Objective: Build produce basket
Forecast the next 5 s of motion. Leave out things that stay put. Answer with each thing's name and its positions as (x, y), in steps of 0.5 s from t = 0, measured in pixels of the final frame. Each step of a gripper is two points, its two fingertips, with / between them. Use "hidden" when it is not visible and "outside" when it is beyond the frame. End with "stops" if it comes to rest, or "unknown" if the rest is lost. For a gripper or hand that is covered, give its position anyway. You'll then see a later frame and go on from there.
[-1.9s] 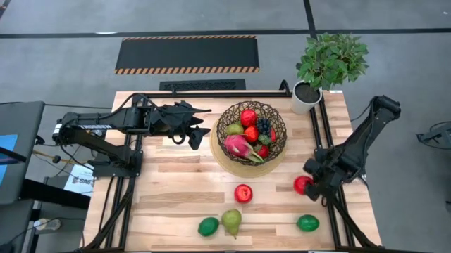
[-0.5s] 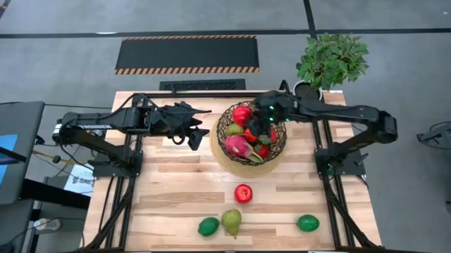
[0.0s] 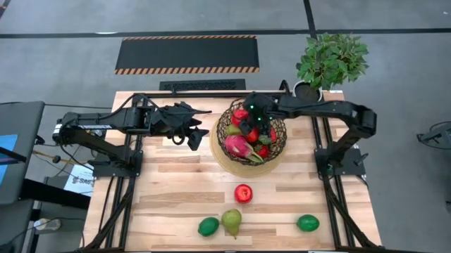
robot's left gripper: (202, 123)/(208, 131) (202, 124)/(208, 132) (200, 137)/(205, 146) (200, 139)/(204, 149) (193, 146)/(197, 160) (190, 154)/(194, 168) (186, 163)/(193, 176) stops
robot's right gripper: (240, 125)/(248, 118) (243, 123)/(254, 112) (268, 155)/(279, 141) (273, 200)/(287, 189) (247, 193)/(261, 183) (244, 181)/(258, 172) (244, 178)/(259, 169) (238, 188)/(253, 178) (237, 199)/(251, 189) (236, 199)/(249, 190) (235, 194)/(246, 185)

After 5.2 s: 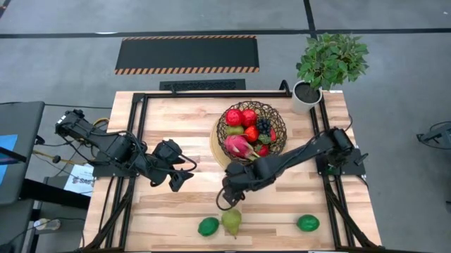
red apple: hidden hidden (250, 115) (264, 116) (258, 122) (255, 131) (256, 137) stops
robot's left gripper: (185, 163)/(193, 175) (185, 162)/(193, 175) (185, 162)/(193, 174) (185, 159)/(193, 171) (185, 158)/(193, 170) (185, 158)/(193, 170) (185, 157)/(194, 169) (182, 158)/(191, 170) (182, 163)/(191, 174) (181, 169)/(189, 181) (182, 172)/(189, 186)
robot's right gripper: (231, 191)/(240, 180) (239, 152)/(249, 139) (251, 124)/(261, 113) (255, 118)/(266, 112) (249, 129)/(258, 120) (255, 142)/(263, 132) (256, 151)/(263, 139) (261, 147)/(271, 133) (254, 170)/(264, 156) (230, 210)/(238, 191) (226, 223)/(237, 208)

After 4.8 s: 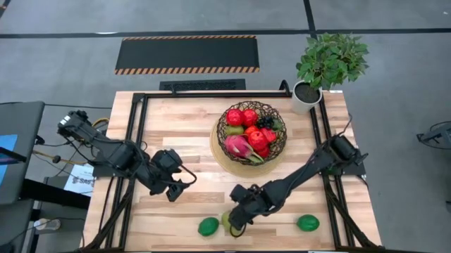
green pear: (231, 221) (230, 221) (235, 210) (245, 186) (261, 149) (272, 136) (273, 137) stops
robot's right gripper: (229, 217)/(240, 202) (226, 226)/(238, 212) (228, 224)/(241, 213) (235, 202)/(249, 191) (263, 139)/(280, 130) (273, 139)/(286, 127) (270, 144)/(283, 132) stops

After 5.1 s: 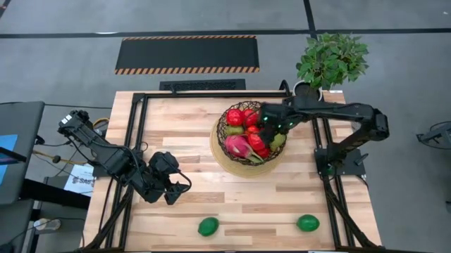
green lime: (307, 223) (307, 223) (307, 223) (307, 223) (296, 214) (285, 205) (268, 151) (264, 114) (261, 121) stops
robot's left gripper: (181, 172)/(188, 186) (178, 180)/(183, 194) (178, 179)/(183, 195) (178, 179)/(183, 194) (180, 175)/(186, 189) (181, 171)/(189, 185) (182, 168)/(190, 182) (182, 163)/(190, 176) (178, 162)/(186, 175) (174, 173)/(181, 186) (171, 177)/(179, 190)
robot's right gripper: (266, 139)/(281, 129) (286, 183)/(301, 171) (310, 235)/(320, 216) (309, 236)/(311, 215) (310, 232)/(311, 213) (296, 226)/(298, 212) (260, 159)/(268, 149) (258, 122)/(268, 115) (253, 122)/(267, 113) (219, 178)/(225, 160) (202, 227)/(198, 205)

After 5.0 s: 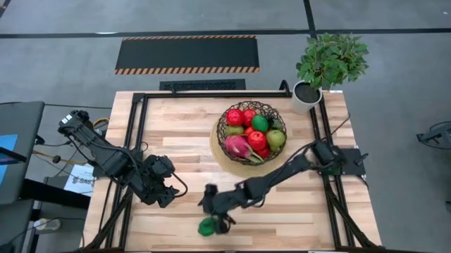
green lime: (208, 226) hidden hidden hidden (242, 131) stops
robot's left gripper: (171, 177)/(179, 190) (171, 177)/(179, 190) (172, 176)/(179, 189) (172, 175)/(180, 188) (173, 173)/(181, 187) (175, 169)/(183, 183) (177, 164)/(185, 177) (183, 144)/(187, 162) (158, 114)/(157, 134) (156, 129)/(154, 143) (161, 138)/(161, 150)
robot's right gripper: (202, 227)/(198, 205) (209, 236)/(205, 217) (209, 226)/(208, 214) (205, 201)/(205, 187) (224, 137)/(227, 125) (228, 135)/(231, 124) (231, 133)/(236, 117) (249, 107)/(257, 90) (299, 102)/(303, 84) (307, 127)/(305, 114) (286, 144)/(284, 131)

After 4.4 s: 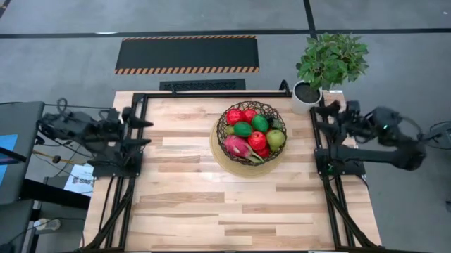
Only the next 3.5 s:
robot's left gripper: (154, 124)/(152, 139) (161, 137)/(160, 149) (171, 150)/(172, 161) (175, 158)/(170, 172) stops
robot's right gripper: (309, 121)/(309, 108) (288, 143)/(285, 129) (281, 147)/(281, 135) stops

